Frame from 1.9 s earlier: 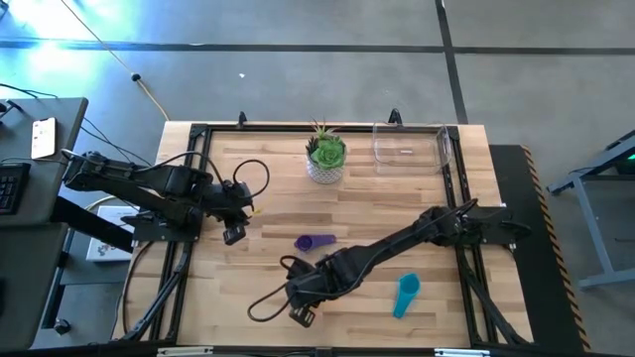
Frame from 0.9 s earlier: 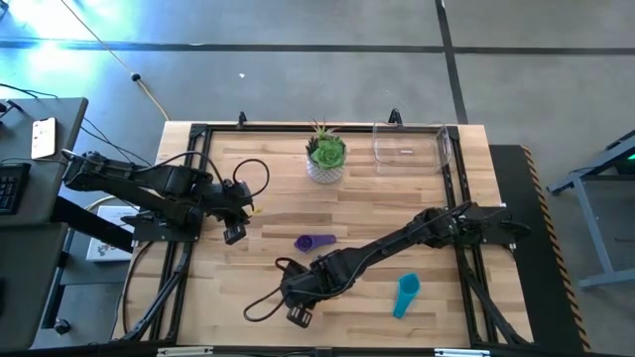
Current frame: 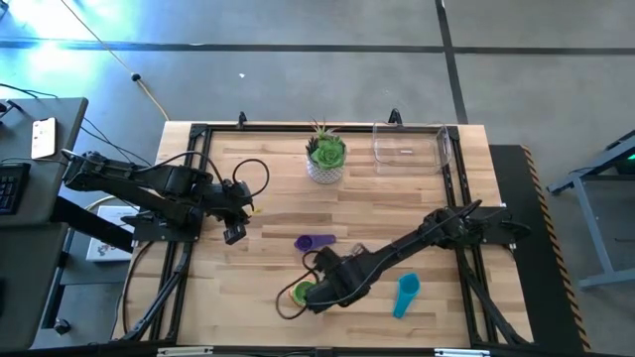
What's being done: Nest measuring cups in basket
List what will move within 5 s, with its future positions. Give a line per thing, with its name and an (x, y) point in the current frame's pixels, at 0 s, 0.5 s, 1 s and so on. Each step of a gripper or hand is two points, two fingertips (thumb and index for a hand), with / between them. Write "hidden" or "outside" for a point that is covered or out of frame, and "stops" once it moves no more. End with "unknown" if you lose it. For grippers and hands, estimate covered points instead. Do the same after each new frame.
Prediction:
teal measuring cup: (407, 294) (407, 294) (407, 294) (407, 294) (407, 294) (408, 295) (408, 296) (397, 293) (367, 282) (336, 274) (323, 278)
robot's left gripper: (247, 217)/(249, 222) (248, 217)/(250, 222) (249, 217)/(251, 222) (250, 216)/(253, 220) (251, 213)/(253, 218) (251, 211)/(254, 215) (251, 211)/(254, 215) (251, 211)/(254, 215) (249, 221)/(253, 224) (255, 227)/(258, 230) (260, 226)/(263, 228)
robot's right gripper: (334, 275)/(338, 272) (339, 271)/(343, 267) (357, 262)/(361, 259) (396, 262)/(401, 261) (399, 276)/(407, 275) (396, 284)/(404, 282) (400, 285)/(401, 285) (389, 287)/(389, 287) (358, 279)/(358, 279) (326, 280)/(326, 280) (313, 286)/(313, 286)

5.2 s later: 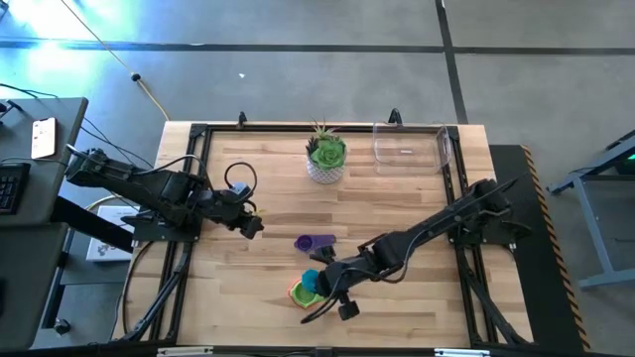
human hand: outside outside outside outside outside outside outside outside (549, 182)/(542, 194) (496, 113)/(491, 126) (444, 55)/(444, 67)
robot's right gripper: (314, 292)/(314, 292) (311, 291)/(311, 291) (311, 294)/(311, 294) (310, 299)/(310, 298) (311, 301)/(310, 299) (308, 298)/(307, 294) (315, 309)/(314, 305) (323, 317)/(323, 313) (324, 307)/(325, 303) (311, 290)/(311, 285) (299, 258)/(299, 254)

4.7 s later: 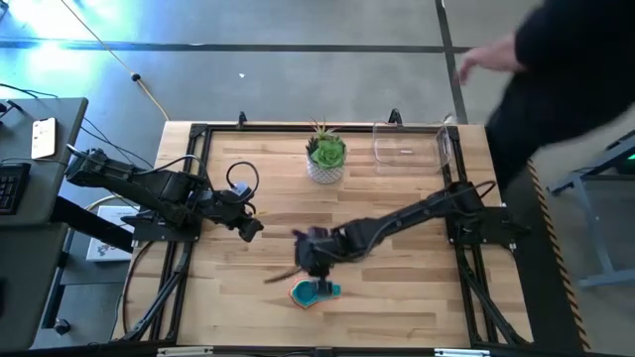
purple measuring cup: (314, 242) hidden hidden hidden (318, 251) (318, 268) hidden hidden hidden hidden hidden
human hand: (460, 67)/(457, 80) (433, 47)/(436, 59) outside outside outside outside outside outside outside outside outside
robot's left gripper: (260, 225)/(263, 228) (261, 217)/(264, 219) (260, 216)/(263, 218) (260, 214)/(263, 217) (261, 210)/(264, 213) (261, 208)/(264, 212) (261, 209)/(264, 212) (261, 209)/(264, 213) (261, 209)/(264, 213) (260, 216)/(263, 220) (263, 242)/(264, 247)
robot's right gripper: (305, 273)/(305, 269) (300, 254)/(299, 250) (307, 255)/(306, 252) (309, 250)/(308, 246) (310, 248)/(310, 248) (305, 266)/(305, 266) (307, 294)/(307, 294) (307, 296)/(307, 296) (307, 303)/(305, 299) stops

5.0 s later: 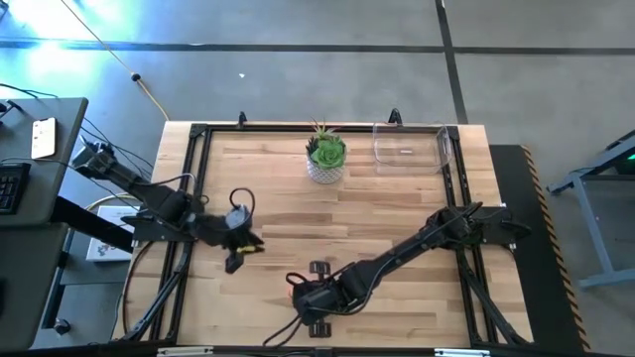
robot's left gripper: (263, 242)/(264, 247) (258, 250)/(256, 255) (245, 235)/(243, 241) (242, 227)/(240, 232) (244, 227)/(242, 233) (245, 222)/(243, 227) stops
robot's right gripper: (306, 304)/(306, 299) (302, 309)/(302, 304) (297, 312)/(298, 307) (304, 303)/(305, 299) (317, 288)/(319, 283) (324, 287)/(325, 282) (323, 286)/(325, 278) (324, 294)/(326, 274) (328, 298)/(328, 276) (330, 303)/(329, 281) (330, 303)/(329, 282)

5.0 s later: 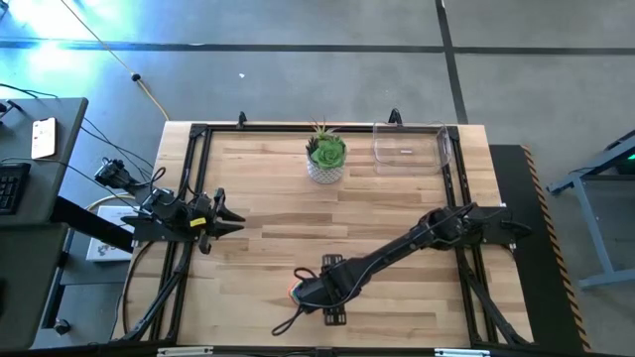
robot's right gripper: (330, 303)/(329, 282) (328, 302)/(328, 282) (325, 292)/(326, 283) (329, 278)/(332, 270) (324, 260)/(328, 253) (328, 250)/(333, 244) (336, 241)/(342, 235) (334, 228)/(339, 222) (337, 217)/(342, 211) (342, 208)/(346, 201) (372, 216)/(378, 211)

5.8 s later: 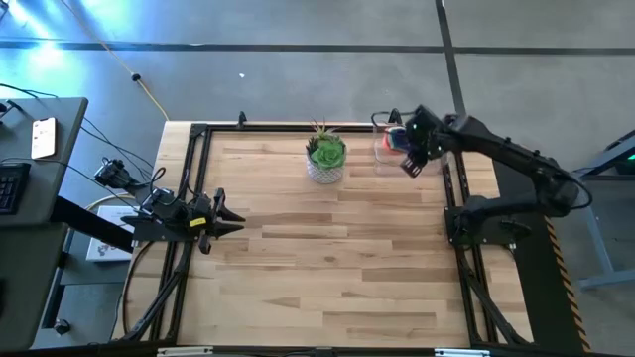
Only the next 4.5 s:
robot's right gripper: (410, 159)/(415, 154) (413, 158)/(417, 153) (412, 162)/(415, 155) (408, 164)/(417, 150) (387, 155)/(395, 144) (389, 181)/(390, 168) (391, 195)/(392, 182) (392, 197)/(395, 183) (393, 195)/(398, 184) (392, 201)/(396, 188)

